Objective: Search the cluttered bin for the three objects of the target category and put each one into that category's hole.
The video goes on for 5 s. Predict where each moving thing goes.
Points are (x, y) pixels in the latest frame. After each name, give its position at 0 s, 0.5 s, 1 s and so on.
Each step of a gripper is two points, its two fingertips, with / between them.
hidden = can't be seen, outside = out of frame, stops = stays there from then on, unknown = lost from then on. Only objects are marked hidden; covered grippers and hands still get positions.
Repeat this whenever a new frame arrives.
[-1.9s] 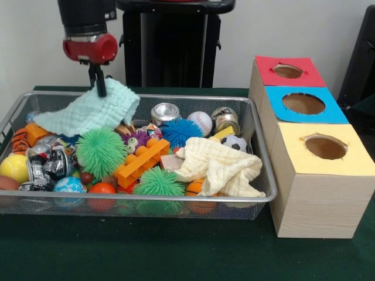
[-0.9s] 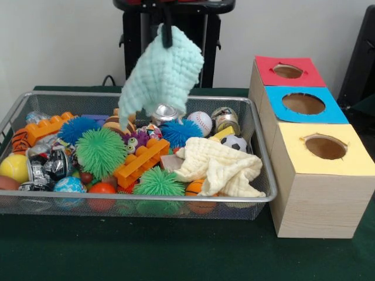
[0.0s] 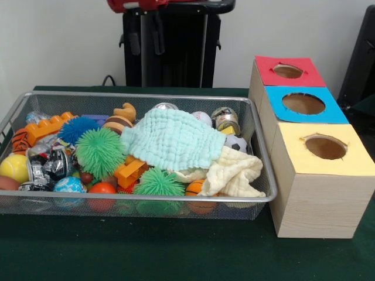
long orange toy brick: (50, 128) (50, 128) (50, 128) (50, 128) (50, 128) (50, 128) (50, 128) (50, 128) (51, 128) (56, 127) (57, 127)
gripper: (154, 54)/(135, 54) (121, 65)/(105, 64) (103, 82)/(88, 81) (74, 85)/(61, 82) (40, 76)/(29, 73) (47, 99)/(36, 96) (66, 110)/(54, 107) (61, 113)/(49, 110) (43, 119)/(32, 115) (36, 127)/(25, 123) (38, 130)/(27, 126)

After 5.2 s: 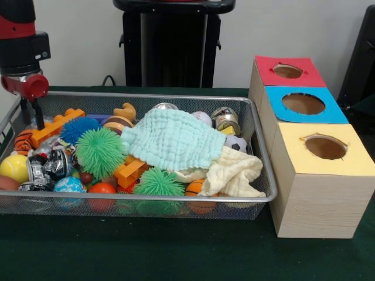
long orange toy brick: (57, 126) (60, 121) (60, 121) (60, 121) (60, 122) (57, 126) (52, 131) stops
crushed clear plastic bottle: (41, 135) (42, 130) (43, 132) (43, 135) (44, 136) (41, 139) (36, 142) (32, 142) stops
yellow tennis ball: (15, 169) (15, 169) (15, 169) (15, 169) (15, 169) (14, 164) (14, 160) stops
striped toy tiger: (23, 145) (24, 143) (24, 143) (23, 143) (23, 144) (17, 143) (10, 144) (8, 147) stops
gripper: (38, 129)/(27, 125) (39, 118)/(28, 113) (44, 111)/(32, 106) (47, 121)/(35, 116) (49, 128)/(38, 124) (46, 129)/(38, 127) (33, 140)/(30, 140) (27, 132)/(27, 132) (17, 104)/(17, 104) (4, 94)/(1, 93) (14, 98)/(3, 95)

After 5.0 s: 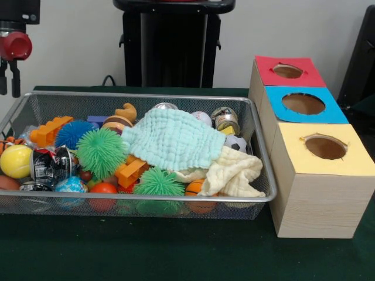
gripper: (11, 97)/(0, 95) (34, 108)/(22, 106) (82, 130)/(68, 131) (87, 135)/(74, 135) (69, 126)/(55, 125) (44, 115)/(31, 112) (39, 133)/(28, 130) (41, 150)/(30, 147) (38, 154)/(27, 150) (37, 146)/(26, 142) (48, 121)/(36, 116)

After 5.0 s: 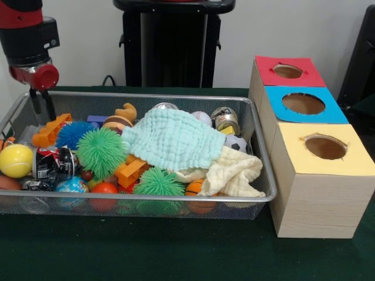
long orange toy brick: (52, 131) (52, 131) (52, 131) (50, 132) (46, 132) (42, 132) stops
gripper: (48, 121)/(36, 116) (60, 114)/(48, 109) (61, 118)/(48, 113) (68, 132)/(55, 127) (63, 134)/(49, 129) (62, 137)/(47, 131) (62, 137)/(46, 130) (46, 120)/(32, 113) (21, 105)/(11, 98) (38, 121)/(28, 115) (58, 136)/(47, 131)

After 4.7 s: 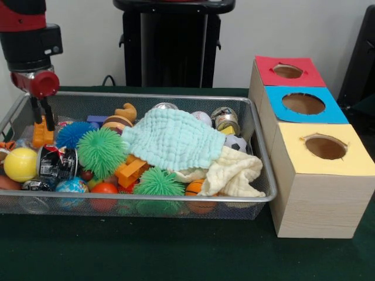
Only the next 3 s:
long orange toy brick: (43, 131) (43, 132) (47, 133) (47, 133) (48, 133) (49, 132) (51, 131)
gripper: (49, 131)/(39, 125) (56, 140)/(45, 135) (37, 144)/(26, 138) (19, 148)/(8, 142) (22, 150)/(11, 144) (29, 145)/(18, 139) (33, 150)/(22, 144)

